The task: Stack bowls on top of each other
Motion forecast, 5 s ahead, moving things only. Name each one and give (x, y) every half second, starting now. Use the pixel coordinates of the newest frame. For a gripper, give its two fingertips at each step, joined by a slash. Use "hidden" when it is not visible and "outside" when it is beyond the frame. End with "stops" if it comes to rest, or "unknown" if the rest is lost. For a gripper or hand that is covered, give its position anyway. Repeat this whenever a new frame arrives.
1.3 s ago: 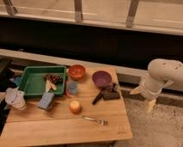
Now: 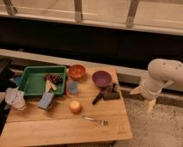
robot's right gripper: (134, 94)/(149, 112) (134, 94)/(149, 112) (130, 92)/(145, 108) (109, 83)/(125, 97) (100, 80)/(117, 94) (99, 79)/(116, 92) (97, 65)/(113, 76) (94, 63)/(110, 72) (86, 61)/(103, 69) (78, 60)/(95, 67) (72, 61)/(86, 69)

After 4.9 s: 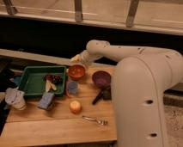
red-orange bowl: (77, 72) (77, 72) (77, 72) (76, 72) (76, 72) (77, 73) (74, 70) (74, 60) (82, 57) (93, 62) (100, 70)
robot's right gripper: (73, 61)/(88, 69) (71, 61)/(86, 69) (68, 61)/(83, 68) (71, 65)/(85, 72) (73, 68)/(87, 76) (79, 72)/(87, 79) (81, 73)/(83, 74) (80, 64)/(81, 64) (90, 61)/(91, 62) (103, 66)/(103, 67) (106, 75)/(110, 79)

